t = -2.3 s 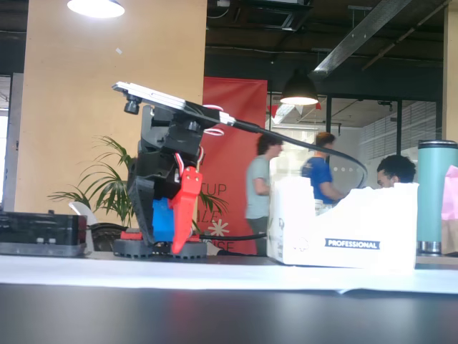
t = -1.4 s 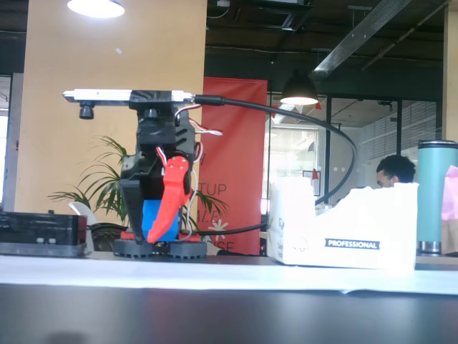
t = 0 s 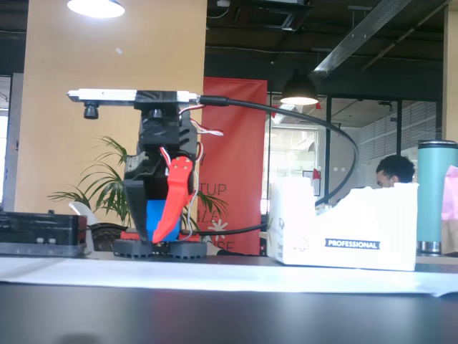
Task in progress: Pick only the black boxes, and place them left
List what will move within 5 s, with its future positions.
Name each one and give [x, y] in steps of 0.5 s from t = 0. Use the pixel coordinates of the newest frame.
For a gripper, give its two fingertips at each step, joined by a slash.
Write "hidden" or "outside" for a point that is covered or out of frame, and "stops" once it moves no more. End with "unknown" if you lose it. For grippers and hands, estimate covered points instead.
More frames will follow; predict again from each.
black and white box: hidden hidden hidden hidden hidden hidden hidden hidden [9, 230] [16, 231] [127, 155]
green cube: hidden hidden hidden hidden hidden hidden hidden hidden [6, 257] [22, 258] [54, 259]
gripper: [150, 253]/[150, 253] [153, 237]/[156, 237] [158, 166]/[207, 166] [147, 78]/[228, 98] [90, 81]/[181, 113] [28, 102]/[126, 136] outside/[86, 164] outside/[64, 203] outside/[51, 262] outside/[24, 271] [116, 197]/[154, 198]

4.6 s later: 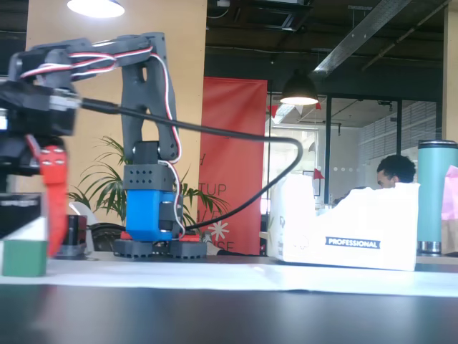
black and white box: [19, 231] [154, 136] [269, 101] [321, 107] [331, 140] [352, 179] hidden hidden hidden hidden hidden
black and white box: hidden hidden hidden hidden hidden hidden [3, 230] [9, 230] [20, 231] [44, 231] [76, 233]
green cube: [25, 258] [61, 259] [94, 260] [128, 261] [163, 262] [190, 262] [221, 264] [236, 264] [250, 264] [277, 265] [310, 267]
yellow cube: hidden hidden hidden hidden [26, 248] [48, 249] [75, 250] [88, 250] [100, 251] [123, 251] [153, 252]
gripper: [4, 264]/[43, 267] [147, 178]/[185, 177] [291, 122]/[324, 108] [323, 146]/[348, 134] [322, 170]/[347, 164] [337, 201]/[363, 201] [329, 185]/[392, 185] [305, 119]/[371, 107] [191, 94]/[279, 95] [99, 96]/[195, 109] [49, 111]/[155, 128]

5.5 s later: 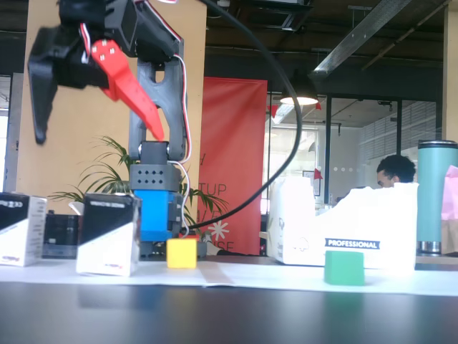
black and white box: [109, 234] [132, 235] [160, 235] [206, 222] [263, 156] [324, 129] [328, 169] [331, 193] hidden hidden hidden
black and white box: [16, 229] [33, 230] [55, 230] [79, 232] [98, 232] [122, 233] [148, 234] [175, 235] [203, 236] [230, 237] [257, 238]
green cube: [344, 268] [366, 269] [391, 270] [417, 270] [438, 271] [456, 272] hidden hidden hidden hidden hidden
yellow cube: [182, 253] [201, 254] [223, 255] [246, 255] [263, 256] [286, 257] [309, 258] [333, 259] [359, 260] [384, 261] [410, 262]
red cube: hidden hidden hidden [19, 257] [41, 258] [71, 259] [101, 260] [132, 261] [165, 262] [198, 263] [231, 264]
gripper: [47, 145]/[162, 162] [95, 195]/[212, 204] [131, 251]/[228, 255] [194, 264]/[227, 264] [248, 176]/[277, 173] [319, 147]/[343, 143] [330, 161]/[350, 157] [315, 182]/[351, 182] [321, 158]/[382, 156] [249, 137]/[328, 139] [205, 162]/[292, 163]

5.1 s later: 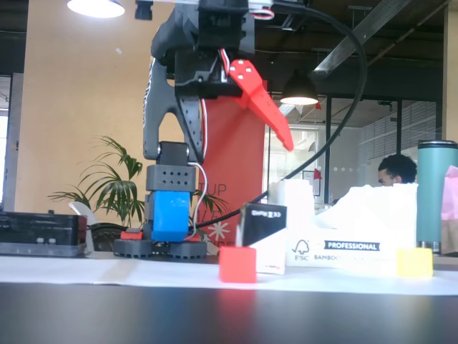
black and white box: [262, 238] [289, 239] [310, 240] [333, 235] [353, 199] [354, 143] [345, 141] [346, 177] [367, 213] [371, 221] [371, 221]
yellow cube: [415, 262] [439, 263] [453, 264] [457, 264] hidden hidden hidden hidden hidden hidden hidden
red cube: [238, 264] [269, 265] [294, 266] [322, 268] [350, 269] [368, 270] [385, 270] [415, 272] [442, 272] [455, 272] [457, 272]
gripper: [207, 170]/[295, 170] [240, 194]/[328, 190] [284, 229]/[374, 232] [300, 261]/[338, 264] [340, 232]/[370, 232] [344, 157]/[372, 152] [340, 155]/[362, 149] [327, 179]/[372, 174] [324, 145]/[373, 137] [251, 62]/[252, 62] [145, 122]/[145, 122]

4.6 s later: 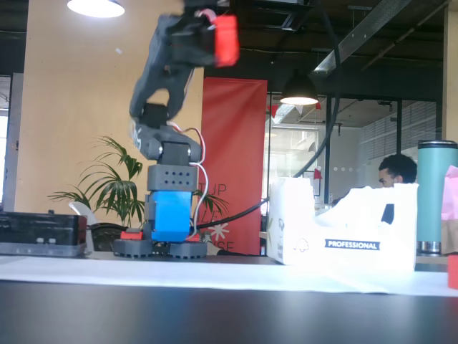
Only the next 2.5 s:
gripper: [222, 67]/[222, 67] [136, 146]/[136, 146] [130, 236]/[130, 236] stops

